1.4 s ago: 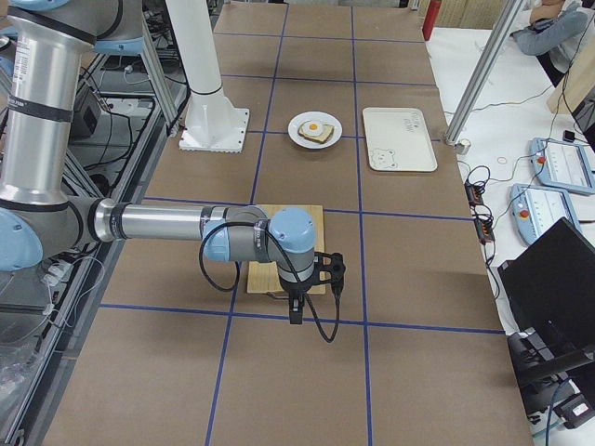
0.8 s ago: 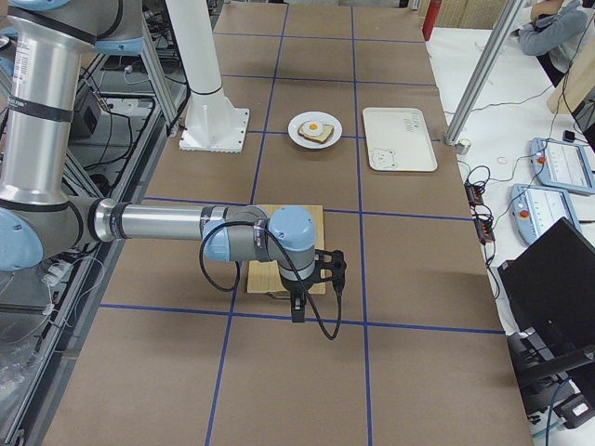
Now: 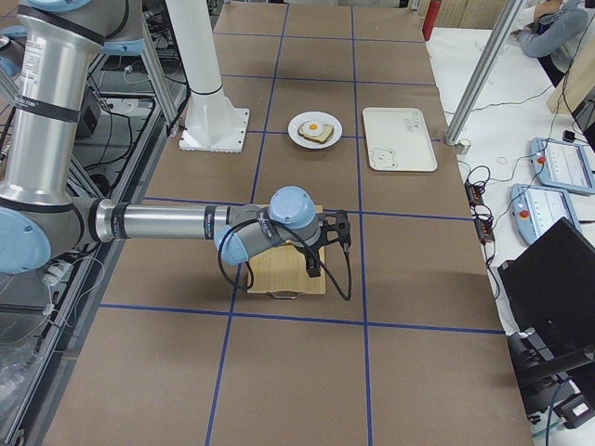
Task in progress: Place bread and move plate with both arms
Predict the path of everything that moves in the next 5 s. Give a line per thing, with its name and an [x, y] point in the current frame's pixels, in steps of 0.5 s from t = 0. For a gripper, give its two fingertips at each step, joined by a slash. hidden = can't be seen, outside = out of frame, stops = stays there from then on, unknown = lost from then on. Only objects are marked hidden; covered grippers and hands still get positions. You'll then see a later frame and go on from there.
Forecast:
plain bread slice: [283, 234] [283, 234] [283, 234] [283, 234] [283, 234] [283, 234] [285, 228] [290, 212] [303, 183] [320, 149] [327, 127]
robot's right gripper: [314, 237]/[317, 268] [311, 224]/[310, 250] [301, 227]/[299, 246] [293, 235]/[292, 248] [290, 236]/[289, 248] [288, 241]/[288, 243] [287, 240]/[287, 240] [293, 222]/[293, 222] [303, 195]/[303, 195] [323, 154]/[323, 154] [325, 125]/[325, 125]

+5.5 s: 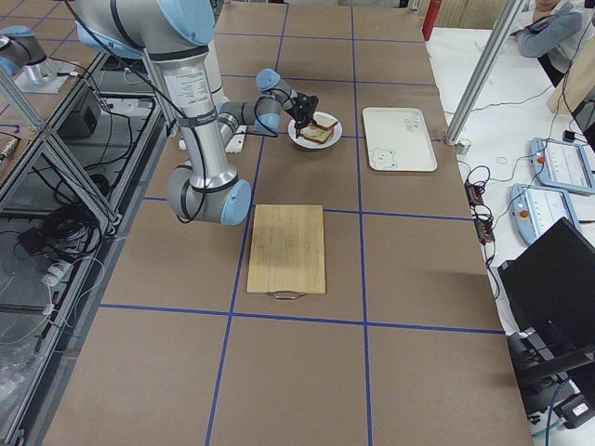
robot's left gripper: outside outside outside outside outside [347, 11]/[341, 13] [334, 52]/[331, 51] [329, 88]/[329, 85] [322, 106]/[323, 104] [318, 114]/[318, 113] [317, 115]/[317, 114]
robot's right gripper: [316, 124]/[316, 125] [314, 128]/[314, 129] [326, 123]/[321, 135] [351, 146]/[347, 166] [352, 198]/[355, 220] [316, 262]/[322, 291] [286, 299]/[288, 332] [285, 302]/[286, 336] [288, 300]/[289, 334] stops

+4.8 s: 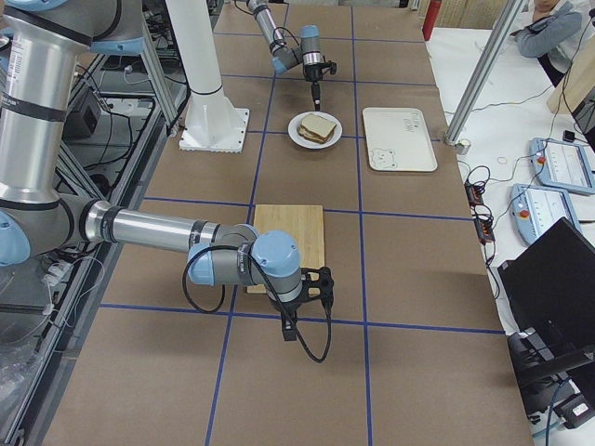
plain bread slice: [318, 125] [318, 125] [318, 125] [324, 123] [332, 122] [343, 121] [364, 125] [385, 128] [403, 131] stops
white round plate: [315, 130] [315, 130] [315, 130] [321, 129] [329, 128] [340, 128] [361, 131] [382, 133] [400, 136] stops
toast with fried egg: [316, 132] [316, 132] [316, 132] [322, 131] [330, 129] [341, 129] [362, 132] [382, 134] [401, 137] stops
robot's left gripper: [317, 114]/[318, 114] [316, 117]/[316, 116] [311, 121]/[311, 120] [309, 122]/[309, 122] [310, 121]/[310, 121] [332, 113]/[333, 113] [369, 109]/[370, 109] [386, 120]/[387, 120] [376, 124]/[380, 123] [359, 95]/[363, 98] [351, 43]/[348, 54]

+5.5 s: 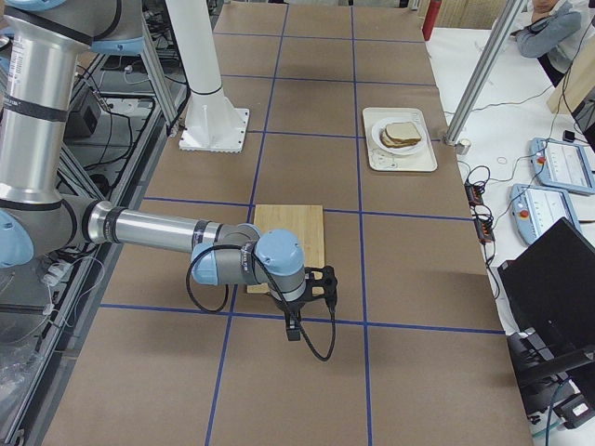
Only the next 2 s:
robot's left gripper: outside/[351, 10] outside outside stops

